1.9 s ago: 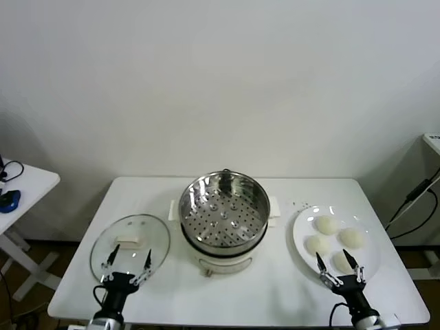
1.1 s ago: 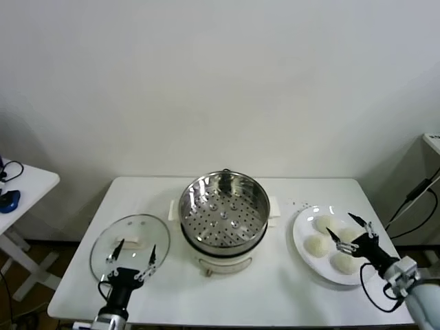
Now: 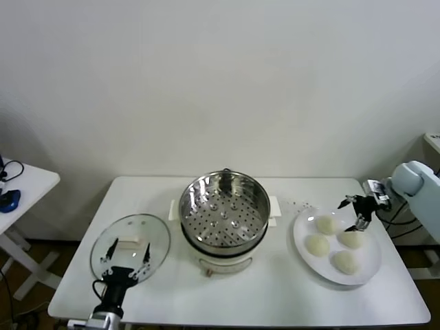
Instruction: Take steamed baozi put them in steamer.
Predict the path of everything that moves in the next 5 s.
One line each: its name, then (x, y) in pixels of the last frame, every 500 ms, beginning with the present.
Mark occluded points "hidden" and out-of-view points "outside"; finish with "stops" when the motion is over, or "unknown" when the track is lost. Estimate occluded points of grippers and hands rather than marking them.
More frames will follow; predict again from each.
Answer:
white baozi: (327, 225) (327, 225) (326, 224) (326, 224) (326, 221) (319, 195) (283, 168) (261, 179) (238, 190) (225, 197) (227, 197)
robot's left gripper: (132, 246) (133, 247) (132, 248) (132, 250) (132, 250) (133, 251) (134, 252) (134, 253) stops
robot's right gripper: (343, 220) (335, 221) (331, 224) (329, 225) (328, 220) (317, 188) (277, 168) (235, 180) (225, 192) (226, 195) (229, 198)

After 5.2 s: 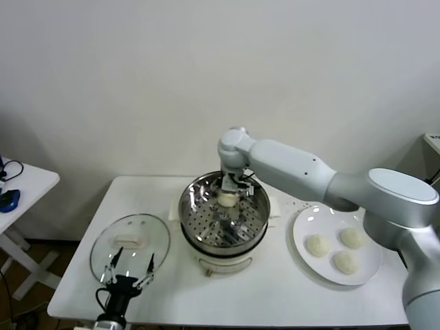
white baozi: (317, 245) (317, 245) (317, 245) (317, 245) (317, 245) (317, 245) (316, 239) (314, 225) (312, 211) (273, 187) (240, 189)
robot's right gripper: (229, 197) (241, 182) (289, 188) (321, 222) (324, 241) (321, 245) (320, 246) (318, 242) (313, 205) (275, 179) (228, 191)

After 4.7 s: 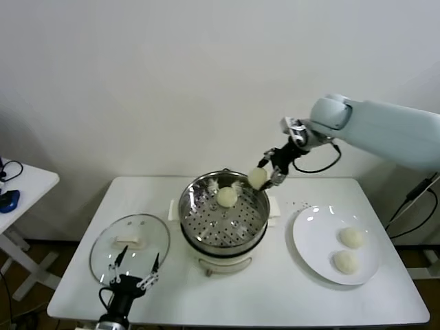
white baozi: (258, 178) (228, 196) (204, 211) (203, 213) stops
white baozi: (346, 261) (346, 261) (346, 261) (346, 261) (346, 261) (346, 261) (346, 261) (346, 261) (346, 261) (345, 260) (341, 251)
robot's right gripper: (255, 180) (216, 199) (204, 213) (204, 214) (207, 214) (215, 205) (278, 197) (331, 223) (347, 251) (351, 260) (349, 261)

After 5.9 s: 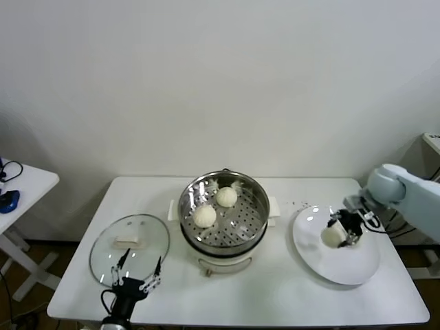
white baozi: (333, 236) (294, 213) (254, 191) (233, 220) (227, 234) stops
robot's right gripper: (333, 232) (297, 188) (252, 191) (229, 221) (227, 233) (231, 235) (231, 232) (240, 210) (306, 188) (350, 212) (362, 231)

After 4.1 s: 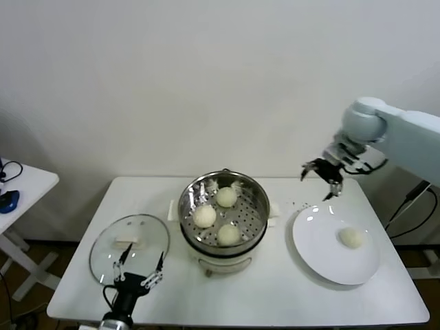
white baozi: (351, 238) (351, 238) (351, 238) (351, 238) (351, 238) (349, 233) (324, 199) (282, 181) (251, 191) (245, 204) (245, 211)
robot's left gripper: (145, 253) (146, 253) (146, 254) (145, 256) (145, 255) (145, 256) (149, 253) (154, 254) stops
robot's right gripper: (320, 191) (355, 217) (361, 232) (357, 238) (356, 238) (355, 235) (330, 201) (285, 178) (253, 191) (251, 208) (250, 210)

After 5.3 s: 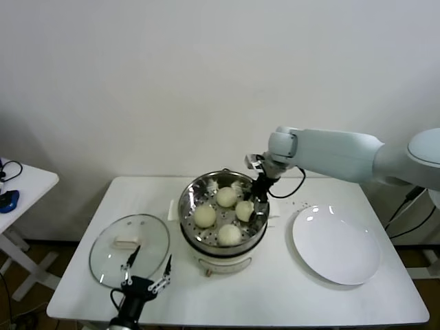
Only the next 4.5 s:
robot's left gripper: (153, 255) (153, 256) (146, 249) (146, 240) (139, 238) (130, 237) (130, 241) (126, 234) (126, 228) (129, 227)
robot's right gripper: (249, 210) (248, 207) (251, 198) (262, 189) (285, 182) (329, 200) (336, 208) (336, 212) (332, 216) (326, 218)

